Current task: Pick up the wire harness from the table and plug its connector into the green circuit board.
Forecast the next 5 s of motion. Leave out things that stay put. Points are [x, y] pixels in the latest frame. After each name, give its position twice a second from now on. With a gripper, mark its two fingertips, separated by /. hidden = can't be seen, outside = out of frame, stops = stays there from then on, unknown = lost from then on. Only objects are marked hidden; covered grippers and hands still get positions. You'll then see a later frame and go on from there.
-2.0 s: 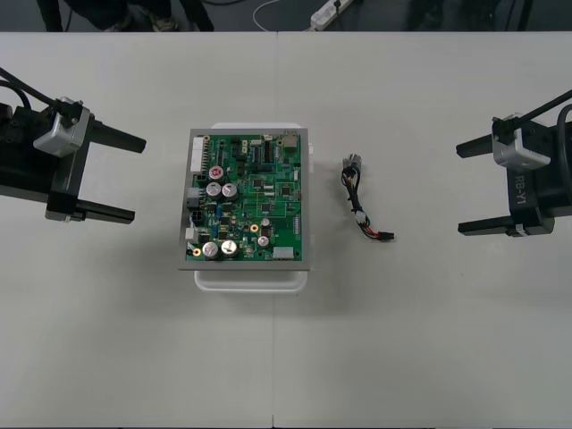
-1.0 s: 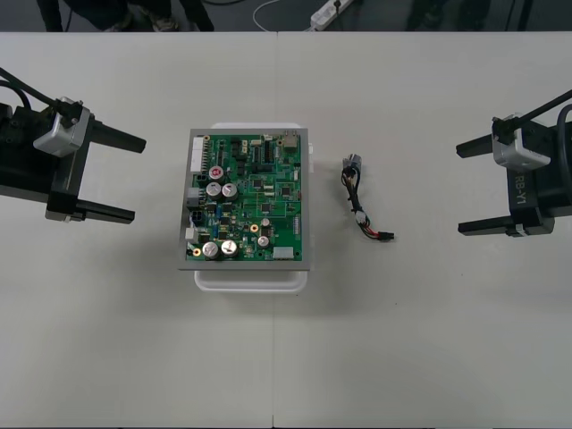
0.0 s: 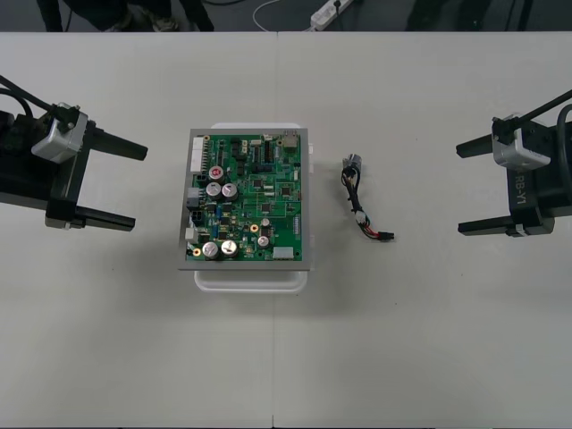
robot's left gripper: [129, 224]/[142, 163] [119, 236]/[138, 173] [128, 227]/[149, 164] [144, 221]/[167, 159] [167, 198]/[185, 136] [203, 190]/[217, 129] [225, 167]/[234, 107] [231, 162]/[241, 103] stops
robot's right gripper: [459, 221]/[457, 153] [459, 221]/[457, 153] [459, 221]/[457, 153] [459, 221]/[457, 153] [457, 219]/[454, 150] [445, 236]/[440, 170] [424, 246]/[420, 185] [412, 253]/[404, 193] [405, 252]/[403, 195] [405, 253]/[400, 196] [411, 253]/[407, 197]

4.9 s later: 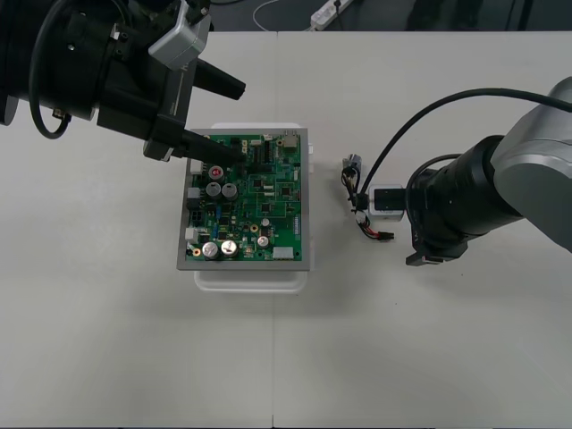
robot's right gripper: [409, 254]/[406, 198] [415, 252]/[414, 199] [414, 250]/[414, 197] [394, 254]/[393, 201] [395, 257]/[396, 205] [387, 260]/[389, 209] [388, 263]/[389, 212] [390, 263]/[391, 212] [390, 262]/[391, 213] [389, 242]/[389, 236] [389, 241]/[389, 236]

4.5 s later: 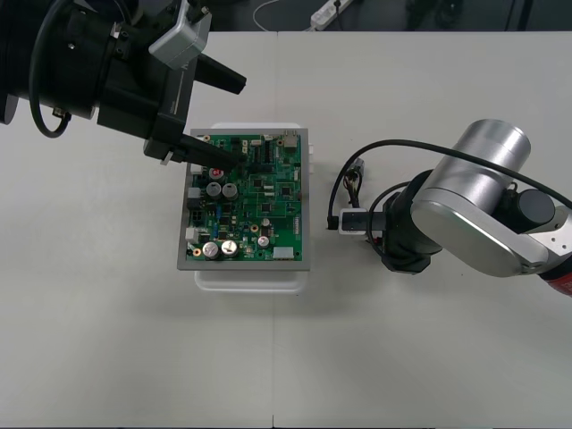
wire harness: [361, 204] [361, 201] [362, 197] [363, 194] [364, 182] [368, 175] [380, 168] [381, 173] [378, 179] [377, 173] [375, 168]
robot's right gripper: [389, 242]/[389, 236] [389, 241]/[389, 236] [387, 238]/[387, 233] [392, 231]/[392, 227] [394, 214]/[394, 209] [398, 196]/[399, 191] [419, 192]/[419, 187] [415, 201]/[415, 196] [423, 204]/[423, 199] [421, 202]/[420, 197] [421, 198]/[419, 193]

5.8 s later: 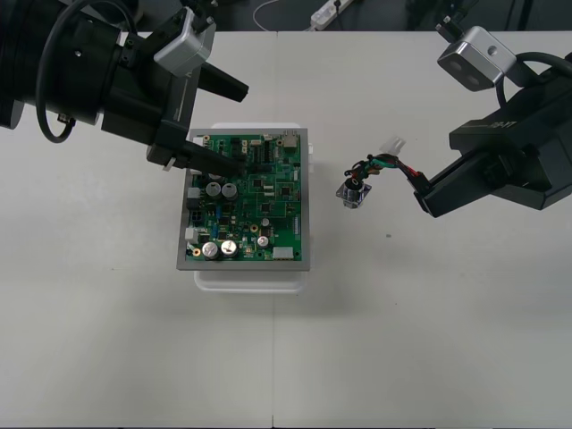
wire harness: [375, 173] [379, 172] [386, 173] [388, 187] [380, 205] [374, 221] [362, 231] [340, 235] [315, 241] [303, 250] [287, 250]
robot's left gripper: [232, 173]/[242, 106] [222, 172]/[238, 106] [202, 148]/[224, 81] [166, 103]/[192, 36] [121, 76]/[160, 10] [109, 97]/[151, 29] [105, 109]/[153, 30] [117, 127]/[165, 45] [121, 140]/[173, 58] [120, 143]/[171, 57] [117, 143]/[169, 56]
robot's right gripper: [424, 204]/[421, 202] [436, 205]/[431, 204] [442, 203]/[437, 203] [446, 212]/[440, 213] [440, 239]/[434, 241] [441, 246]/[435, 248] [425, 272]/[419, 273] [395, 254]/[390, 256] [372, 272]/[367, 274] [357, 287]/[352, 289] [333, 287]/[329, 288]

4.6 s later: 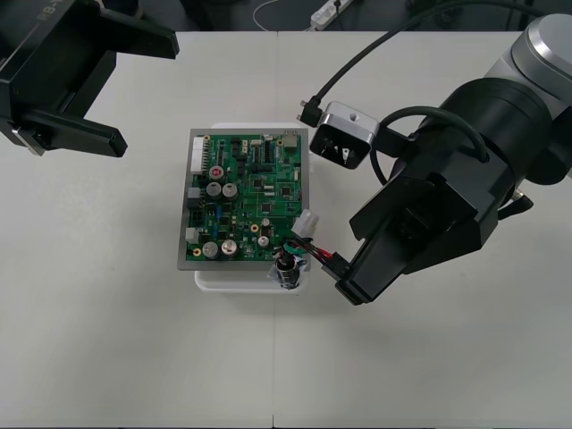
wire harness: [301, 251] [283, 250] [278, 252] [277, 250] stops
robot's left gripper: [120, 143]/[171, 57] [116, 143]/[169, 56] [115, 145]/[168, 56] [114, 168]/[172, 75] [139, 234]/[210, 139] [157, 274]/[232, 182] [177, 274]/[252, 179] [202, 297]/[282, 203] [213, 309]/[297, 215] [227, 310]/[310, 215] [227, 310]/[310, 215]
robot's right gripper: [354, 292]/[349, 293] [331, 287]/[327, 288] [326, 290]/[322, 291] [323, 288]/[319, 289] [319, 290]/[316, 291] stops

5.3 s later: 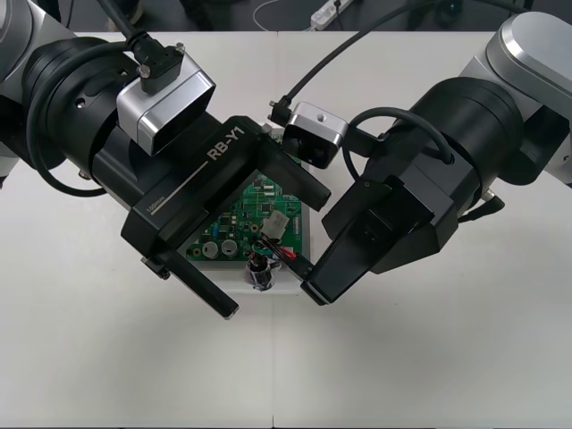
wire harness: [272, 253] [271, 254] [267, 259] [267, 259] [266, 259] [249, 252] [213, 230] [170, 203] [131, 178] [120, 179] [116, 175]
robot's left gripper: [230, 312]/[313, 218] [270, 280]/[290, 258] [278, 270]/[280, 269] [278, 270]/[280, 268] [277, 267]/[278, 265] [253, 256]/[254, 254] [211, 221]/[213, 219] [156, 177]/[157, 175] [115, 146]/[116, 145] [109, 146]/[110, 145] [107, 147]/[108, 146]
robot's right gripper: [316, 293]/[313, 294] [315, 294]/[312, 295] [315, 294]/[312, 295] [326, 291]/[303, 298] [335, 287]/[299, 299] [338, 288]/[297, 297] [345, 254]/[308, 272] [358, 222]/[323, 242] [386, 209]/[348, 221] [396, 222]/[363, 221] [409, 229]/[385, 209]

